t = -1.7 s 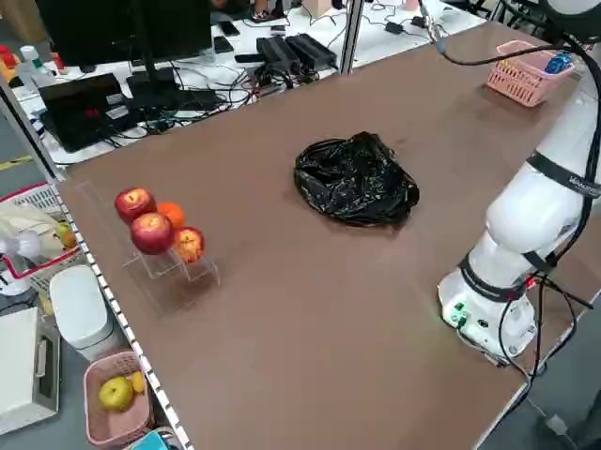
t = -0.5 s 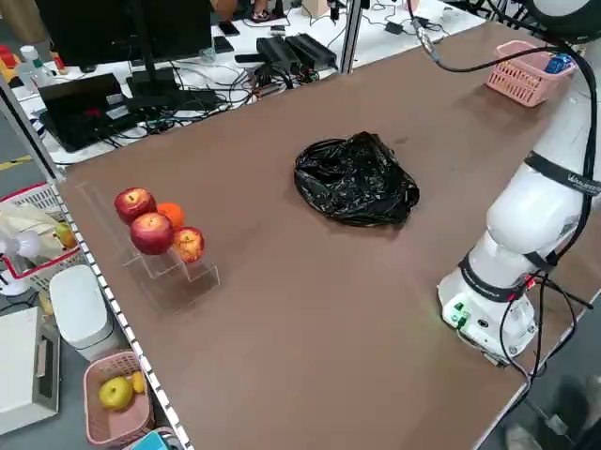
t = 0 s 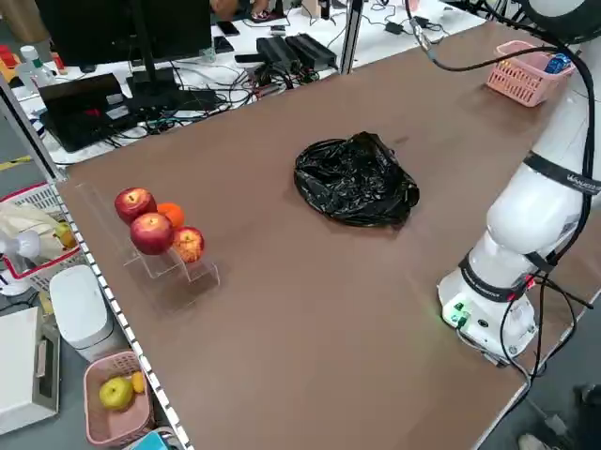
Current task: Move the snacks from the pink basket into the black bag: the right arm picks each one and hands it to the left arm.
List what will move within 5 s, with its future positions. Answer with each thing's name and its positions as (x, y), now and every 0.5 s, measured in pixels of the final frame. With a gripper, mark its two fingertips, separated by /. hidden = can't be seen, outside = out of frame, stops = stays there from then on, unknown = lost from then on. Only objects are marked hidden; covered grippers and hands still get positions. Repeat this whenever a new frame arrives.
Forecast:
right gripper: (556, 45)/(578, 50) (554, 48)/(576, 54) (553, 51)/(574, 57) (552, 53)/(574, 60) (551, 55)/(573, 62) (551, 57)/(572, 64) stops

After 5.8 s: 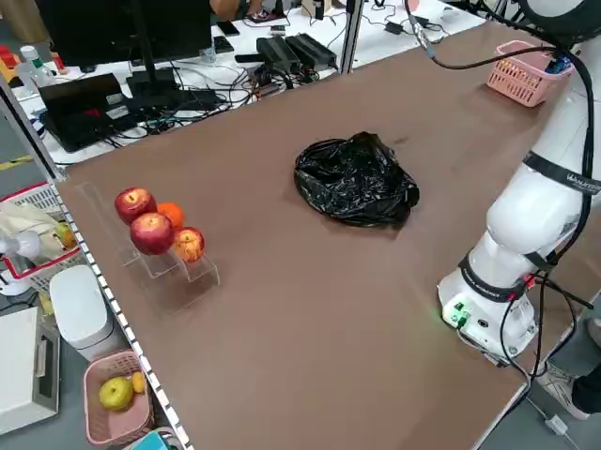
blue cookie box: (557, 67) (557, 67) (557, 65) (558, 62) (559, 59) hidden hidden hidden (516, 31) (503, 25) (491, 23)
left gripper: (319, 20)/(326, 7) (319, 19)/(325, 5) (318, 18)/(324, 5) (316, 17)/(323, 4) (315, 17)/(322, 4) (323, 20)/(331, 6) (331, 22)/(340, 9) (345, 24)/(356, 11) (383, 24)/(397, 12) (409, 24)/(426, 15) (432, 26)/(451, 18)
right gripper: (552, 61)/(568, 67) (553, 62)/(566, 67) (554, 60)/(565, 66) (555, 57)/(566, 63) (555, 53)/(566, 59) (551, 46)/(563, 51) (547, 38)/(559, 44) (538, 31)/(550, 37) (514, 26)/(526, 32) (503, 20)/(515, 26) (496, 18)/(506, 25)

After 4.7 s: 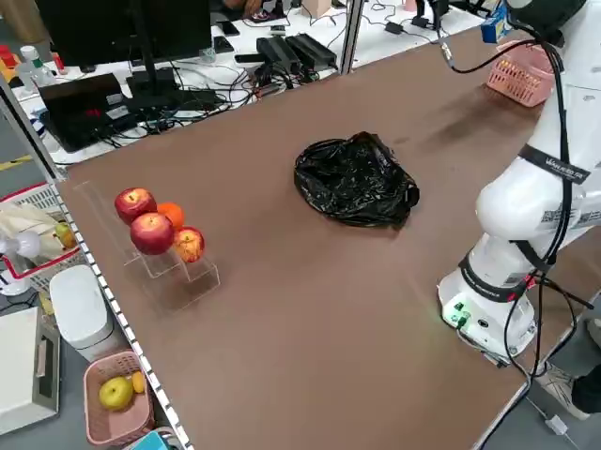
blue cookie box: (498, 22) (487, 23) (477, 24) (476, 24) (476, 25) (476, 26) (477, 28) (477, 29) (476, 30) (459, 46) (429, 72)
left gripper: (420, 24)/(438, 17) (441, 27)/(460, 19) (462, 29)/(482, 22) (467, 30)/(485, 22) (469, 31)/(487, 22) (469, 31)/(487, 22) (469, 31)/(487, 22) (471, 31)/(485, 22) (473, 31)/(481, 22) (454, 47)/(459, 38) (423, 74)/(426, 64)
right gripper: (499, 18)/(511, 23) (494, 18)/(503, 25) (489, 19)/(496, 27) (489, 19)/(494, 28) (489, 19)/(494, 29) (489, 20)/(495, 30) (490, 21)/(496, 31) (491, 20)/(499, 32) (492, 17)/(505, 32) outside outside

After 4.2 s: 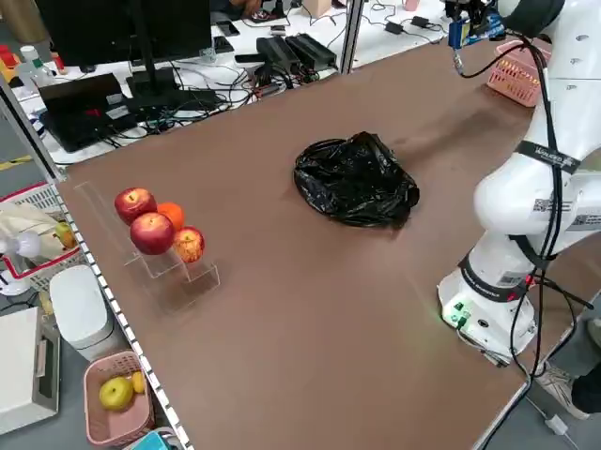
blue cookie box: (476, 30) (447, 56) (417, 82) (386, 116) (354, 154) (349, 162) stops
left gripper: (473, 31)/(479, 22) (442, 58)/(446, 49) (410, 85)/(412, 75) (379, 119)/(379, 108) (350, 157)/(347, 146) (346, 155)/(337, 144) (349, 144)/(333, 132) (352, 125)/(333, 113) (355, 78)/(345, 64) (357, 40)/(355, 25) outside
right gripper: (493, 16)/(507, 33) outside outside outside outside outside outside (534, 56)/(548, 63) (529, 59)/(543, 66) (526, 62)/(539, 68) (526, 63)/(541, 68)

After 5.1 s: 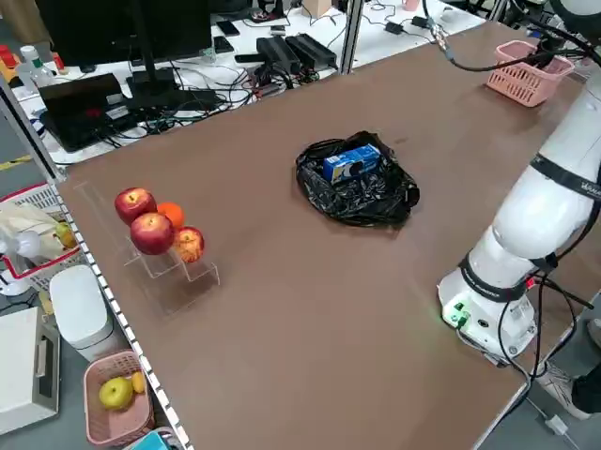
right gripper: (526, 63)/(541, 68) (523, 62)/(538, 68) (520, 61)/(535, 68) (519, 61)/(534, 68) (518, 62)/(533, 68) stops

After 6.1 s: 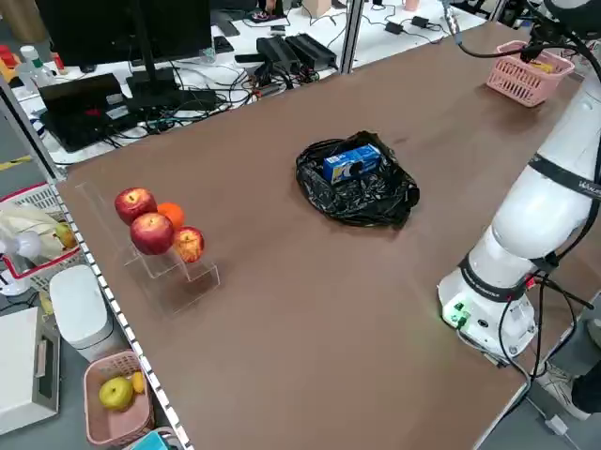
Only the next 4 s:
yellow chip bag: (529, 69) (531, 64) (533, 57) (534, 48) (535, 39) (531, 32) (518, 27) (505, 22) (492, 20)
left gripper: outside outside outside outside outside (420, 12)/(429, 2) (440, 15)/(452, 4) (453, 16)/(467, 5) (454, 18)/(469, 6)
right gripper: (524, 61)/(529, 64) (526, 58)/(530, 61) (528, 53)/(532, 56) (532, 43)/(537, 46) (536, 33)/(541, 36) (535, 25)/(540, 28) (525, 21)/(529, 24) (512, 18)/(517, 21) (496, 15)/(501, 18)

